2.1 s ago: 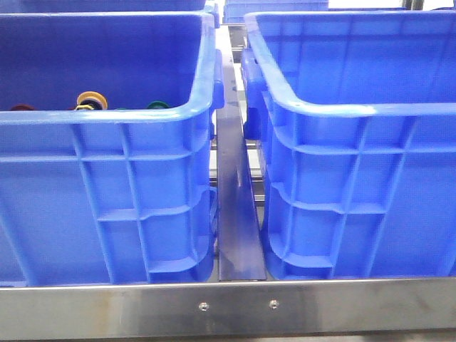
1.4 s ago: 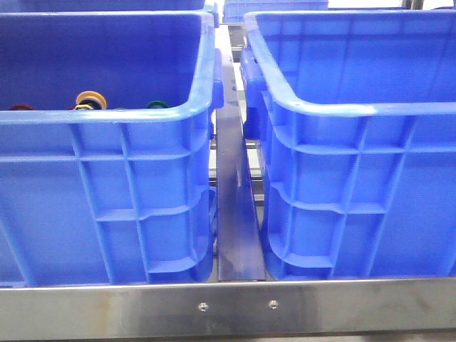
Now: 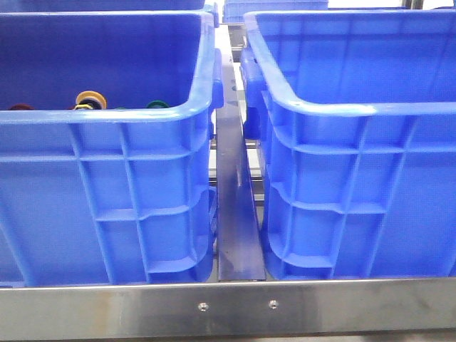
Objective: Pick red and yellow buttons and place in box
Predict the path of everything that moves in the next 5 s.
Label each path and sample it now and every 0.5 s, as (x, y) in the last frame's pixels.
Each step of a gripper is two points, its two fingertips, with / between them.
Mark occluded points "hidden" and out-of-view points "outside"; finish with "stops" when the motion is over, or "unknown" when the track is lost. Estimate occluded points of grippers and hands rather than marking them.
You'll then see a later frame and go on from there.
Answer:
red mushroom push button: (21, 115) (21, 115) hidden hidden (31, 28) (104, 24) (234, 33) (241, 33) stops
left gripper: outside (0, 103)/(19, 101) (0, 128)/(30, 127) (11, 87)/(36, 81) (22, 45)/(43, 36) (98, 21)/(118, 10) (235, 23)/(256, 13) (244, 23)/(266, 14) stops

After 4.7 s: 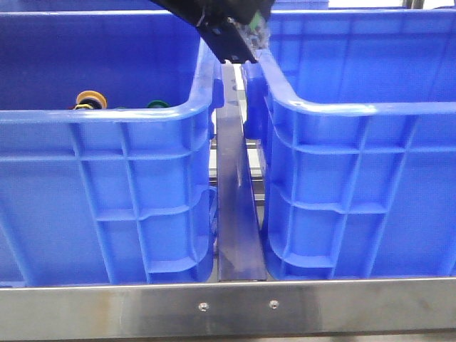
red mushroom push button: (240, 34) (240, 34) (240, 34) hidden hidden (359, 9) (364, 38) (371, 73) (372, 88) (370, 98) (370, 103)
left gripper: (244, 24)/(266, 16) (244, 24)/(266, 16) (244, 24)/(266, 16) (228, 29)/(267, 19) (207, 35)/(268, 21) (195, 40)/(268, 24) stops
right gripper: outside outside (312, 5)/(313, 0) outside outside outside outside (358, 56)/(381, 58) (355, 76)/(380, 79) (349, 93)/(378, 95) (344, 100)/(382, 103)

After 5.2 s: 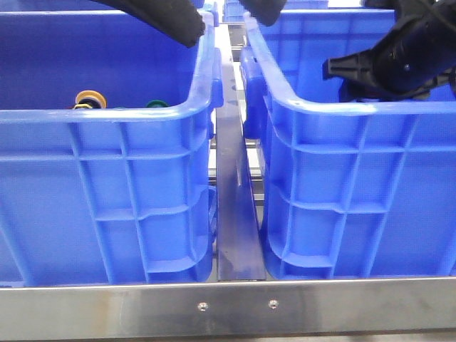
yellow mushroom push button: (89, 108) (89, 108) (89, 108) (89, 108) (89, 108) (89, 108) (89, 108) (97, 110) (100, 98) (114, 38) (168, 12)
left gripper: (197, 43)/(271, 24) (197, 43)/(271, 24) (195, 41)/(269, 22) outside (9, 25)/(49, 29) (32, 79)/(85, 80) (63, 123)/(114, 123) (75, 125)/(105, 124) (82, 110)/(103, 108) (102, 38)/(126, 35) (163, 5)/(188, 1)
right gripper: (342, 100)/(385, 103) (357, 28)/(400, 32) (393, 1)/(430, 6) outside outside outside outside outside outside outside outside

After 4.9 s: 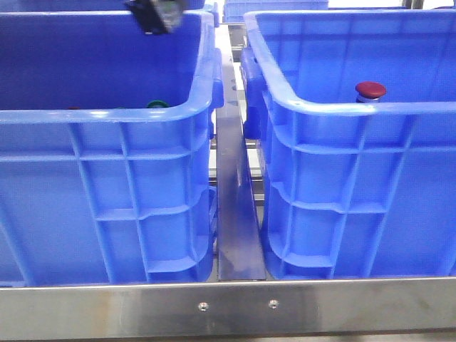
yellow mushroom push button: (161, 10) (197, 19) (232, 28) (233, 28) (233, 27) (262, 14) (351, 4) (435, 29) (450, 78) (445, 99) (445, 99)
left gripper: (155, 4)/(180, 0) (195, 13)/(221, 6) (235, 23)/(262, 13) (236, 23)/(263, 13) (237, 22)/(264, 12) (218, 26)/(260, 18) (203, 30)/(257, 23) stops
right gripper: outside outside outside outside (276, 21)/(284, 0) outside outside outside (446, 70)/(455, 73) (429, 89)/(455, 91) (427, 89)/(455, 92)

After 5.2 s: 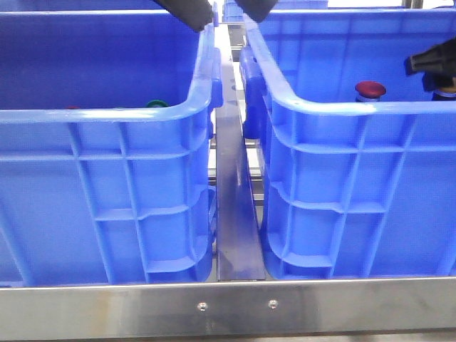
left gripper: (204, 28)/(259, 20) (207, 14)/(267, 4) outside outside outside outside outside outside outside outside outside
right gripper: (426, 90)/(455, 93) (430, 27)/(455, 30) outside outside outside outside outside outside outside outside outside

